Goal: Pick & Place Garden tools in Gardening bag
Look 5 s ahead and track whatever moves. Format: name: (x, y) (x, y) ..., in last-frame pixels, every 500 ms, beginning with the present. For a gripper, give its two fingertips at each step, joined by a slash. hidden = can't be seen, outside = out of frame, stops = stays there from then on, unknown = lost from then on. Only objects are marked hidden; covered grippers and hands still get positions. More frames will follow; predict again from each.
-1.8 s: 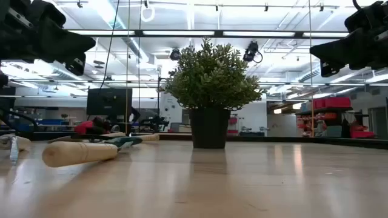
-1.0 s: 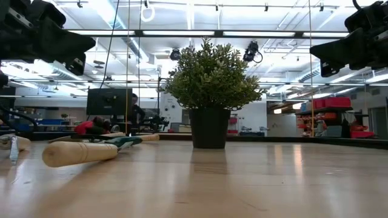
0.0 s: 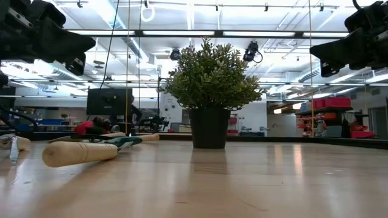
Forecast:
robot's left gripper: (94, 44)/(92, 42) (94, 44)/(92, 42) (94, 44)/(92, 42) (94, 44)/(92, 42) (94, 43)/(92, 41) (92, 42)/(90, 39) (82, 2)/outside (97, 3)/(95, 0) outside outside outside

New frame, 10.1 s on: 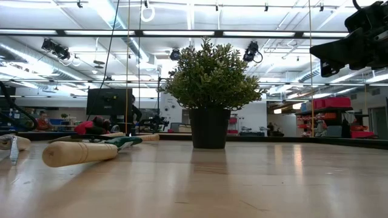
green spray bottle: hidden hidden hidden hidden hidden hidden hidden hidden (11, 36) (26, 37) (65, 29)

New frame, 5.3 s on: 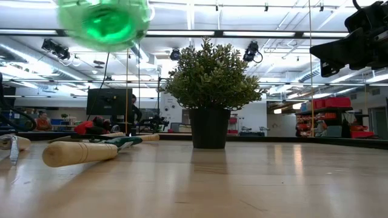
green spray bottle: (103, 16) (149, 7) (190, 2) (221, 13) (236, 23) (245, 20) (254, 17) (257, 16) (256, 16) (255, 17) (252, 18)
robot's right gripper: (312, 50)/(312, 51) (312, 50)/(312, 51) (312, 50)/(312, 51) (312, 50)/(312, 51) (312, 50)/(312, 51) (312, 50)/(312, 51) (307, 53)/(307, 54) (307, 52)/(306, 52) (309, 28)/(308, 29) (309, 21)/(309, 22) (307, 1)/(307, 1)

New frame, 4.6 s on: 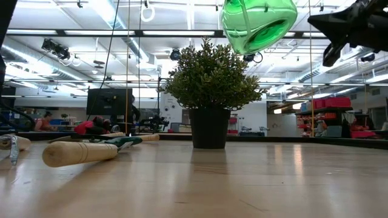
green spray bottle: (255, 17) (251, 18) (247, 19) (244, 20) (242, 21) (239, 22) (239, 24) stops
robot's right gripper: (309, 18)/(309, 18) outside outside outside outside outside outside outside outside outside outside

